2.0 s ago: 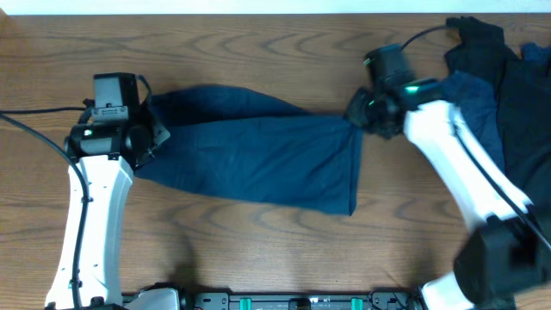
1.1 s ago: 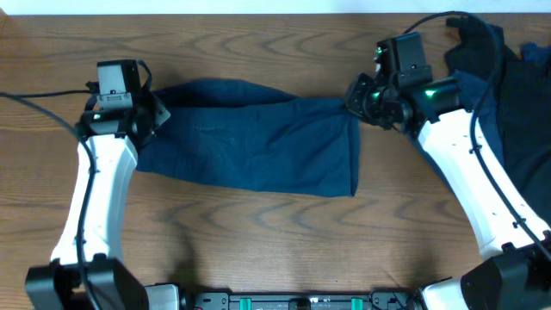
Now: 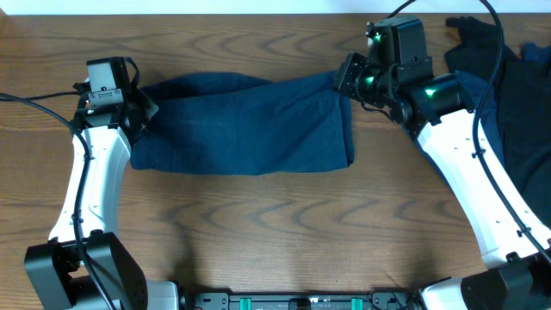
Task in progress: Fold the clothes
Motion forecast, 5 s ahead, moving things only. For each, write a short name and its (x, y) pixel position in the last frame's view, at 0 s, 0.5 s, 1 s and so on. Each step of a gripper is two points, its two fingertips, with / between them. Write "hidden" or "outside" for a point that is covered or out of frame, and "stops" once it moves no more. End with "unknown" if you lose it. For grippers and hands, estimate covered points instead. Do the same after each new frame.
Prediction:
navy blue shorts: (243, 127) (244, 125) (239, 123) (241, 124) (243, 125) (254, 133) (290, 142) (290, 142) (290, 142) (273, 139) (256, 135)
robot's left gripper: (137, 102)/(137, 101) (137, 99)/(138, 99) (127, 106)/(156, 79) (125, 108)/(157, 87) (144, 149)/(174, 132) (154, 183)/(185, 166) (158, 170)/(194, 149) (171, 149)/(205, 133) (198, 153)/(216, 145) (199, 151)/(199, 151) (169, 124)/(170, 124)
robot's right gripper: (337, 75)/(337, 75) (340, 68)/(340, 68) (328, 81)/(346, 87) (336, 110)/(363, 120) (319, 134)/(346, 140) (348, 154)/(348, 154) (388, 154)/(388, 154) (389, 153)/(389, 153) (389, 153)/(389, 153) (387, 153)/(387, 153) (369, 118)/(370, 118)

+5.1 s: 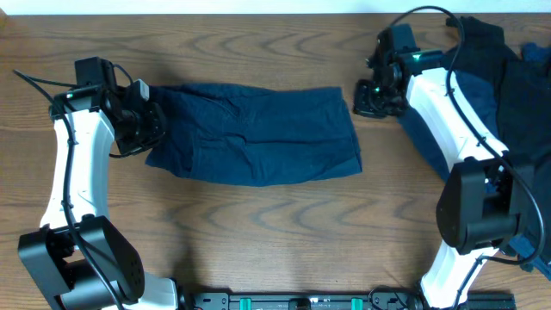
navy blue shorts: (253, 134) (251, 134) (234, 150) (249, 161) (264, 160) (282, 168) (297, 173) stops
robot's left gripper: (170, 126)/(171, 125) (168, 122)/(169, 122) (177, 117)/(178, 117) (196, 123)/(197, 123) (204, 132)/(205, 131) (235, 150)/(236, 150) (277, 166)/(278, 166) (317, 158)/(318, 158) (320, 163)/(333, 169) (302, 155)/(318, 162) (266, 143)/(284, 147)
robot's right gripper: (356, 111)/(356, 111) (269, 137)/(269, 137) (222, 180)/(222, 180) (238, 179)/(238, 179) (314, 160)/(314, 160) (336, 171)/(336, 171) (341, 171)/(341, 171) (342, 171)/(342, 171) (342, 171)/(342, 171) (342, 171)/(342, 171) (351, 161)/(351, 161)

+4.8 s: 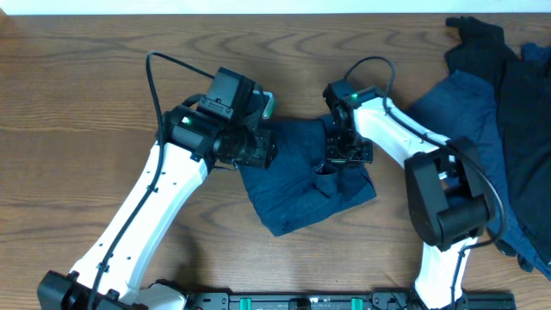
navy blue shorts: (299, 170) (299, 170) (299, 170) (299, 170) (299, 170) (304, 179) (307, 183) stops
robot's left gripper: (267, 142)/(285, 147) (280, 150)/(302, 155) (309, 164)/(342, 181) (322, 176)/(356, 195) (331, 173)/(356, 188) (355, 186)/(356, 187) (365, 199)/(367, 201) (354, 186)/(370, 201) (269, 131)/(305, 147) (257, 153)/(290, 161) (268, 161)/(297, 167)
robot's right gripper: (343, 168)/(343, 168) (359, 161)/(359, 161) (358, 170)/(358, 170) (354, 182)/(354, 182) (353, 181)/(353, 181) (352, 179)/(352, 179) (350, 179)/(350, 179) (371, 152)/(375, 154) (354, 154)/(360, 155) (326, 196)/(330, 195) (336, 211)/(345, 210)

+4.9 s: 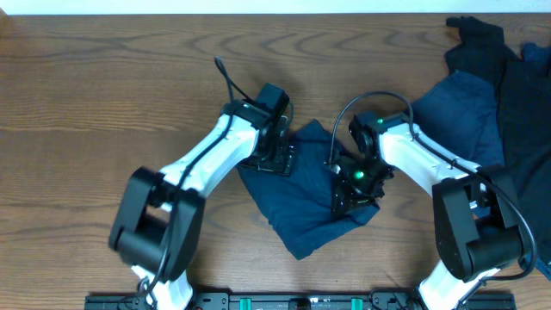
navy blue shorts: (307, 185) (309, 176) (312, 168) (314, 162) (319, 160) (324, 158) (327, 157) (327, 157) (339, 161) (239, 130) (201, 118)
robot's left gripper: (266, 160)/(296, 167) (257, 146)/(285, 149) (242, 162)/(271, 162) (242, 166)/(270, 166) (244, 170)/(271, 170) (242, 174)/(269, 174) (246, 130)/(283, 132) (265, 150)/(295, 153) (305, 162)/(312, 164) (208, 126)/(214, 126) (141, 89)/(179, 82)
robot's right gripper: (335, 216)/(342, 214) (339, 170)/(356, 172) (352, 136)/(374, 138) (343, 198)/(347, 197) (351, 179)/(356, 178) (367, 172)/(383, 171) (372, 126)/(404, 126) (380, 138)/(413, 139) stops

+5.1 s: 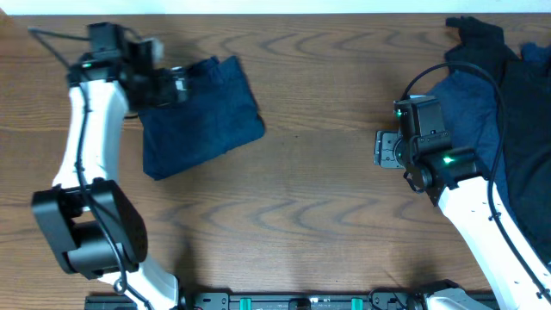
navy blue shorts: (196, 117) (196, 117) (155, 112) (114, 107) (108, 107) (108, 107) (108, 107) (105, 108) (99, 110) (95, 110) (94, 111)
robot's left gripper: (165, 84)/(201, 79) (243, 107)/(275, 111) (171, 117)/(207, 113) (137, 118)/(173, 110) (162, 68)/(195, 70) (180, 81)/(185, 81) (158, 64)/(161, 64) (164, 71)/(167, 71) (149, 70)/(153, 70) (120, 62)/(158, 58) (153, 92)/(196, 91)
robot's right gripper: (381, 142)/(413, 143) (381, 145)/(413, 145) (381, 149)/(412, 149) (380, 151)/(413, 151) (394, 140)/(424, 144) (396, 145)/(419, 148) (397, 149)/(419, 152) (397, 149)/(419, 152) (397, 153)/(420, 156) (392, 149)/(424, 153) (384, 106)/(428, 112)

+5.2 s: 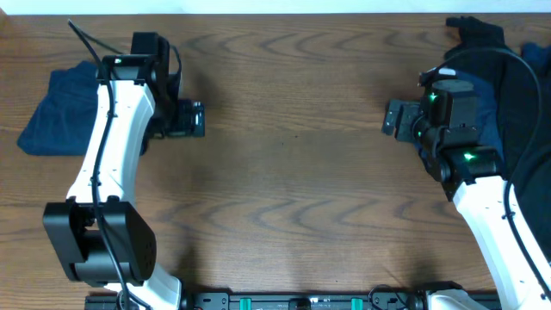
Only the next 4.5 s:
robot's left gripper: (160, 127)/(203, 126) (128, 111)/(182, 110) (114, 147)/(173, 147) (114, 147)/(173, 147) (114, 147)/(173, 147) (115, 147)/(173, 147) (115, 147)/(173, 147) (115, 147)/(173, 147) (114, 155)/(173, 154) (137, 190)/(187, 189)
robot's right gripper: (389, 108)/(434, 111) (431, 123)/(487, 129) (429, 172)/(483, 178) (423, 195)/(476, 199) (422, 178)/(476, 178) (414, 174)/(464, 172) (407, 173)/(455, 171) stops

